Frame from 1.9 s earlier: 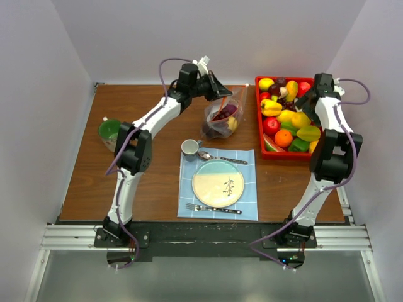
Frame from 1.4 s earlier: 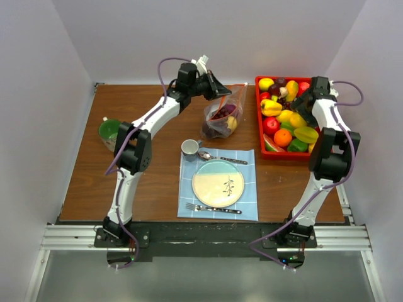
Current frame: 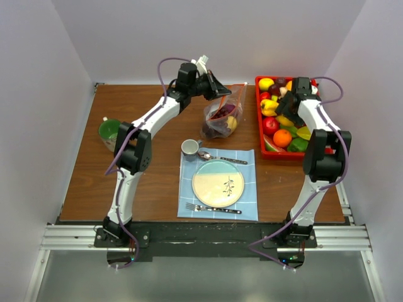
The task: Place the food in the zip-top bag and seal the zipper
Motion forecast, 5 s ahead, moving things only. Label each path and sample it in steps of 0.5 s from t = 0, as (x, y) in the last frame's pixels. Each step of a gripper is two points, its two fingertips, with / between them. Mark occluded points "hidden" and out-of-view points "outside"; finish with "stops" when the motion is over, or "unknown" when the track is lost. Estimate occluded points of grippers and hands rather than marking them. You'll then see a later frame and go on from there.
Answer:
clear zip-top bag: (224, 113) (224, 112) (220, 115) (219, 115) (219, 115) (218, 112) (216, 103) (213, 101) (214, 103) stops
yellow lemon: (285, 118) (281, 100) (238, 94) (224, 101) (221, 112) (214, 115) (213, 109) (209, 110) (211, 113) stops
robot's left gripper: (230, 92)/(230, 92) (229, 91)/(229, 91) (225, 89)/(225, 89) (223, 90)/(223, 90) (223, 89)/(223, 89) (219, 86)/(219, 86) (214, 80)/(214, 80) (212, 72)/(212, 72) (216, 77)/(216, 77) (217, 77)/(217, 77) (218, 79)/(218, 79)
robot's right gripper: (281, 115)/(295, 123) (275, 96)/(292, 104) (223, 91)/(240, 95) (217, 98)/(233, 101) (215, 96)/(235, 100) (240, 97)/(260, 103) (280, 112)/(299, 122) (287, 125)/(303, 134) (280, 133)/(298, 140) (272, 138)/(290, 142) (276, 137)/(291, 141)

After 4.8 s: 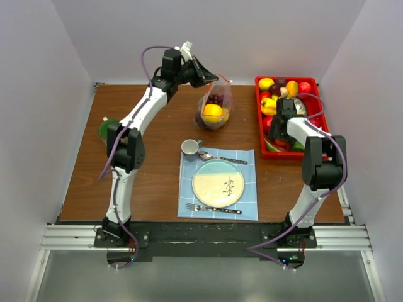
orange: (281, 138) (283, 128) (248, 105) (217, 102) (217, 101) (217, 99) (217, 98) (221, 97) (223, 96) (219, 95) (219, 98)
robot's left gripper: (217, 78)/(217, 78) (220, 83)/(220, 83) (220, 83)/(220, 83) (219, 82)/(219, 82) (217, 81)/(217, 81) (217, 80)/(217, 80) (216, 81)/(216, 81) (208, 80)/(212, 79) (198, 87)/(202, 87) (191, 76)/(191, 76) (202, 84)/(202, 84)
robot's right gripper: (275, 139)/(288, 142) (278, 131)/(294, 136) (236, 103)/(253, 105) (209, 103)/(224, 106) (211, 93)/(229, 98) (224, 95)/(241, 99) (225, 107)/(233, 108) (228, 102)/(228, 102) (227, 97)/(227, 97) (222, 94)/(222, 94) (216, 98)/(231, 99)

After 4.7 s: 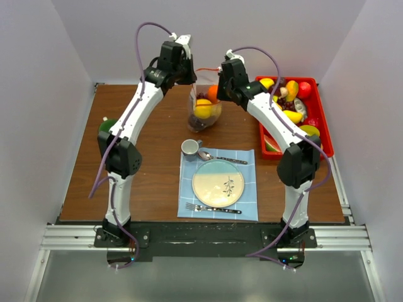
yellow lemon: (203, 109) (217, 115) (213, 117) (212, 118) (212, 118) (212, 118) (212, 118) (212, 118) (211, 118) (211, 116) (212, 113)
orange: (215, 94) (222, 102) (223, 104) (222, 105) (223, 105) (223, 105) (222, 105) (222, 106) (220, 107) (220, 105) (223, 101)
green bell pepper: hidden (300, 145) (300, 145) (299, 145) (295, 144) (287, 141) (277, 130) (230, 100) (211, 104) (208, 100) (208, 97)
robot's left gripper: (196, 78)/(196, 78) (206, 81)/(206, 81) (208, 80)/(208, 80) (209, 79)/(209, 79) (209, 79)/(209, 79) (209, 80)/(209, 80) (210, 81)/(210, 81) (210, 80)/(210, 80) (208, 79)/(208, 79) (205, 78)/(205, 78) (204, 78)/(204, 78)
robot's right gripper: (219, 94)/(221, 94) (254, 93)/(270, 96) (301, 123)/(314, 133) (295, 137)/(309, 148) (290, 139)/(303, 149) (281, 136)/(294, 144) (278, 126)/(292, 133) (222, 92)/(237, 96) (204, 96)/(219, 100) (208, 90)/(227, 93) (219, 97)/(233, 99)

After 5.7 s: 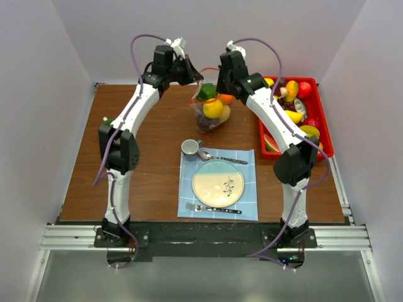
orange: (226, 96) (227, 96) (221, 99) (218, 100) stops
yellow star fruit: (308, 132) (308, 132) (308, 132) (308, 132) (308, 132) (308, 132) hidden hidden (304, 140) stops
robot's right gripper: (221, 87)/(221, 87) (224, 96)/(224, 96) (268, 96)/(286, 102) (295, 125)/(309, 137) (299, 124)/(307, 141) (304, 125)/(305, 143) (304, 132)/(304, 145) (302, 136)/(303, 137) (296, 126)/(299, 142) (287, 119)/(299, 131) (281, 124)/(296, 130)

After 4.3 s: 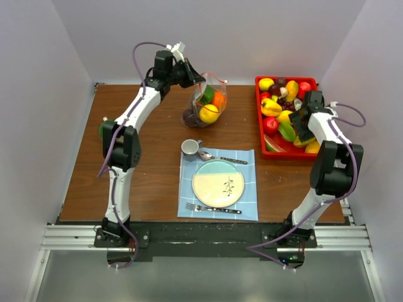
green star fruit: (286, 131) (286, 132) (286, 133) (288, 133) (267, 118) (219, 99) (214, 104) (216, 104) (215, 106) stops
robot's left gripper: (204, 80)/(204, 80) (204, 78)/(204, 78) (204, 79)/(204, 79) (204, 79)/(204, 79) (204, 79)/(204, 79) (204, 81)/(204, 81) (204, 82)/(204, 82) (203, 83)/(203, 83) (201, 83)/(201, 83) (197, 84)/(197, 84) (196, 86)/(196, 86)
robot's right gripper: (293, 123)/(300, 137) (282, 121)/(296, 128) (281, 128)/(295, 133) (285, 130)/(293, 133) (272, 111)/(281, 114) (204, 90)/(213, 92) (205, 89)/(220, 93) (220, 78)/(234, 82) (226, 86)/(236, 89) (226, 90)/(231, 92) (220, 90)/(224, 89)

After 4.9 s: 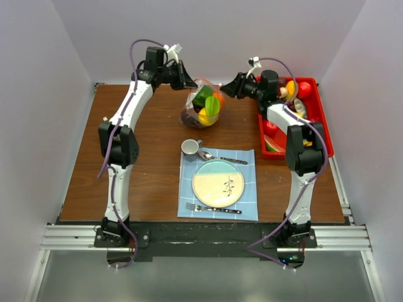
clear zip-top bag: (203, 105) (203, 105) (203, 106) (203, 107) (204, 108) (205, 109) (207, 110) (209, 110) (213, 109) (222, 102) (221, 101)
yellow lemon: (208, 116) (208, 116) (208, 117) (209, 118) (209, 119) (210, 120) (210, 121) (213, 121) (217, 117) (227, 99) (230, 93)
orange: (216, 101) (216, 101) (217, 101) (217, 103) (218, 103) (220, 104) (221, 104) (221, 101) (221, 99) hidden (202, 95)
green bell pepper: (203, 96) (203, 96) (203, 96) (204, 98) (206, 99) (208, 100) (210, 101) (211, 103) (213, 105) (219, 105) (219, 106)
green star fruit: (212, 106) (212, 106) (212, 107) (214, 110) (216, 112) (217, 114) (219, 116) (219, 116) (223, 113) (233, 101) (237, 98)
robot's left gripper: (197, 86)/(197, 86) (197, 86)/(197, 86) (197, 87)/(197, 87) (200, 89)/(200, 89) (206, 92)/(206, 92) (206, 93)/(206, 93) (208, 95)/(208, 95) (211, 99)/(211, 99) (215, 104)/(215, 104) (226, 103)/(228, 103) (190, 81)/(194, 79)
robot's right gripper: (221, 89)/(225, 88) (218, 88)/(222, 88) (223, 100)/(223, 100) (211, 93)/(221, 93) (225, 94)/(239, 100) (235, 89)/(246, 102) (229, 92)/(237, 104) (229, 97)/(231, 101) (229, 77)/(229, 78) (212, 72)/(212, 72) (205, 77)/(206, 77)

